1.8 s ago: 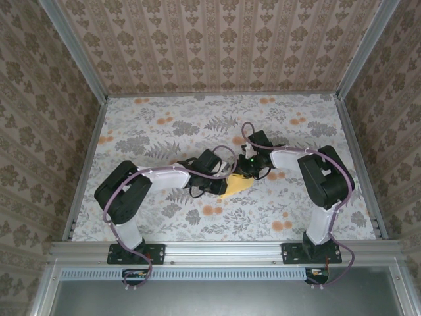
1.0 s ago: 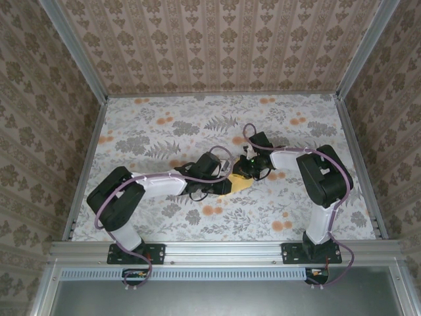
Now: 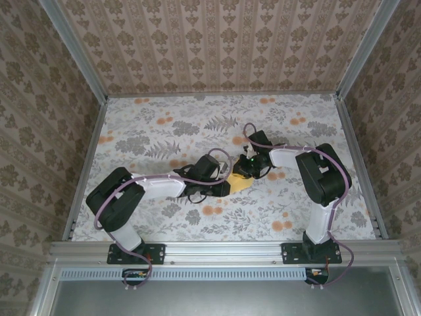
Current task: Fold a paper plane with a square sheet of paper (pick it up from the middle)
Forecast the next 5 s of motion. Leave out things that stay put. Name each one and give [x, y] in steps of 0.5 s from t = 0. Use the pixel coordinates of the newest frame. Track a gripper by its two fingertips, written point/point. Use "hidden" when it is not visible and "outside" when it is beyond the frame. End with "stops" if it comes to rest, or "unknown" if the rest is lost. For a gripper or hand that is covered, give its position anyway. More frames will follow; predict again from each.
robot's right gripper: [234, 174]/[236, 175] [234, 174]/[236, 175] [234, 174]/[236, 175] [234, 174]/[236, 175] [234, 174]/[236, 175] [236, 170]/[238, 171] [226, 180]/[227, 180] [227, 183]/[228, 183] [228, 182]/[228, 182] [245, 168]/[245, 168] [255, 155]/[257, 157]

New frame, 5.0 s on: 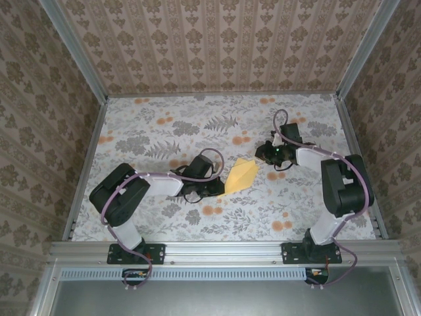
yellow paper sheet: [239, 177] [239, 177] [239, 177] [238, 177] [236, 175] [229, 163] [218, 145] [219, 149] [200, 153] [184, 158] [198, 167]
robot's left gripper: [222, 191]/[223, 191] [206, 167]/[221, 164] [193, 170]/[212, 164] [191, 171]/[209, 165] [190, 171]/[208, 164] [199, 167]/[211, 158] [210, 158]/[215, 149] [214, 153]/[215, 151] [199, 155]/[199, 155] [179, 162]/[181, 162] [195, 164]/[212, 166]
robot's right gripper: [255, 155]/[257, 157] [247, 168]/[253, 173] [240, 170]/[246, 176] [236, 165]/[241, 170] [232, 171]/[234, 173] [224, 147]/[224, 147] [218, 139]/[218, 140] [218, 144]/[218, 146] [230, 141]/[238, 149] [241, 150]/[252, 157] [244, 158]/[256, 165]

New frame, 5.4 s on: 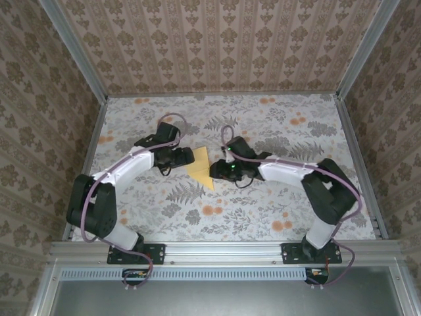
yellow paper sheet: [199, 167] [203, 167] [210, 169] stops
robot's left gripper: [172, 165]/[189, 160] [162, 170]/[180, 160] [168, 169]/[187, 160] [187, 176]/[203, 167] [197, 178]/[207, 170] [203, 176]/[207, 173] [207, 172]/[207, 172] [207, 171]/[207, 171] stops
robot's right gripper: [211, 174]/[218, 176] [201, 181]/[207, 182] [216, 181]/[222, 181] [215, 173]/[220, 175] [219, 172]/[224, 175] [220, 172]/[224, 175] [218, 171]/[224, 175] [223, 177]/[230, 175] [217, 181]/[225, 174] [214, 181]/[221, 173] [216, 178]/[219, 175]

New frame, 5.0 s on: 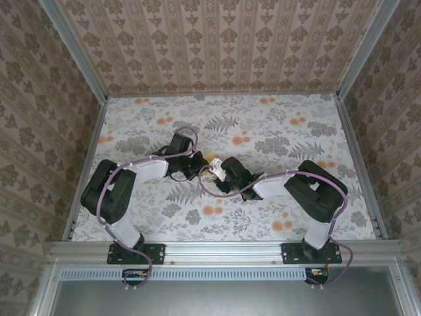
yellow paper sheet: [212, 168] [207, 169] [203, 171] [205, 173] stops
robot's left gripper: [209, 169]/[209, 169] [191, 163]/[197, 155] [186, 172]/[192, 164] [194, 173]/[199, 168] [201, 176]/[205, 172] [204, 176]/[206, 174] stops
robot's right gripper: [216, 178]/[219, 175] [215, 177]/[216, 177] [210, 176]/[211, 176] [210, 181]/[210, 180] [210, 182]/[210, 182] [208, 182]/[209, 182] [208, 182]/[210, 181] [212, 186]/[214, 186] [213, 187]/[215, 187] [216, 189]/[217, 190] [216, 187]/[220, 188]

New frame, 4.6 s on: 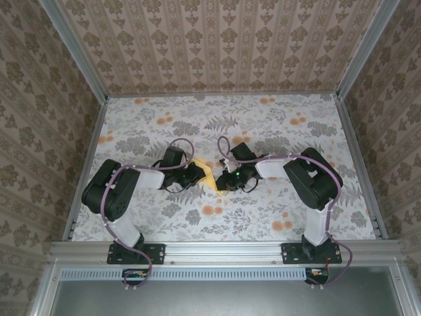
robot's left gripper: [203, 177]/[205, 176] [203, 177]/[204, 177] [204, 177]/[204, 177] [203, 177]/[204, 177] [203, 177]/[204, 177] [203, 178]/[203, 178] [203, 178]/[203, 178] [203, 178]/[203, 178] [206, 176]/[207, 175] [204, 177]/[205, 177] [184, 168]/[186, 168]
robot's right gripper: [216, 190]/[218, 190] [217, 184]/[221, 185] [210, 185]/[210, 185] [210, 187]/[210, 187] [211, 189]/[211, 189] [217, 193]/[217, 193] [221, 192]/[221, 192] [211, 186]/[211, 186] stops

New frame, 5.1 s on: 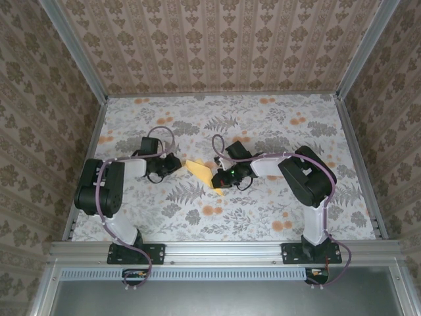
yellow paper sheet: [205, 174] [205, 174] [205, 174] [205, 174] [205, 176] [207, 177] [207, 177] [207, 177] [211, 173] [217, 168] [223, 162]
robot's left gripper: [179, 167]/[180, 166] [194, 167]/[195, 167] [204, 174]/[204, 174] [193, 168]/[193, 168] [178, 163]/[178, 163] [173, 167]/[181, 163] [185, 174]/[205, 167] [197, 179]/[211, 174] [195, 182]/[202, 178] [202, 174]/[202, 174] [214, 158]/[214, 158]
robot's right gripper: [213, 188]/[213, 188] [213, 188]/[213, 188] [213, 188]/[213, 188] [213, 189]/[213, 189] [213, 189]/[214, 189] [212, 174]/[221, 175] [233, 162]/[248, 164] [236, 163]/[251, 166] [235, 164]/[251, 167] [236, 164]/[251, 168] [246, 155]/[260, 160]

